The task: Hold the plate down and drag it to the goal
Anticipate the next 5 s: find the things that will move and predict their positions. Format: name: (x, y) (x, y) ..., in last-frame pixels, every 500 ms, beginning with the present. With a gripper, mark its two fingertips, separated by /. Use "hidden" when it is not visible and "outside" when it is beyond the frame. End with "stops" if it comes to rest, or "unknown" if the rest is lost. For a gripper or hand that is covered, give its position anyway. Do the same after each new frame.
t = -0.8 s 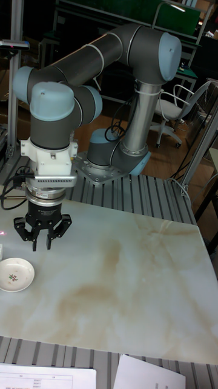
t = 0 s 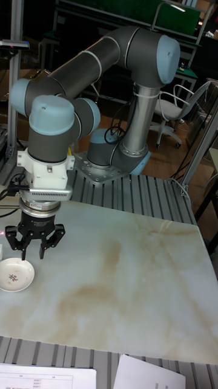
small white plate with floral pattern: (15, 275) (15, 275) (15, 275) (15, 275) (14, 275) (11, 276) (9, 277) (8, 277) (8, 277) (8, 277) (5, 276)
black two-finger gripper: (23, 260)/(42, 258) (21, 269)/(40, 268) (26, 274)/(39, 273) (30, 278)/(39, 277) (30, 278)/(38, 278) (28, 277)/(34, 277) (26, 276)/(30, 276) (25, 276)/(30, 276) (24, 277)/(34, 276) (24, 277)/(37, 276) (17, 278)/(30, 277)

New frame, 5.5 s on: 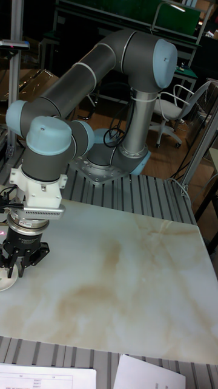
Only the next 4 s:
black two-finger gripper: (9, 278)/(20, 277) (8, 275)/(13, 275) (12, 273)/(17, 273) (17, 271)/(22, 271) (16, 273)/(28, 272) (12, 275)/(25, 274) (9, 276)/(17, 275) (5, 276)/(12, 276) (0, 274)/(14, 273)

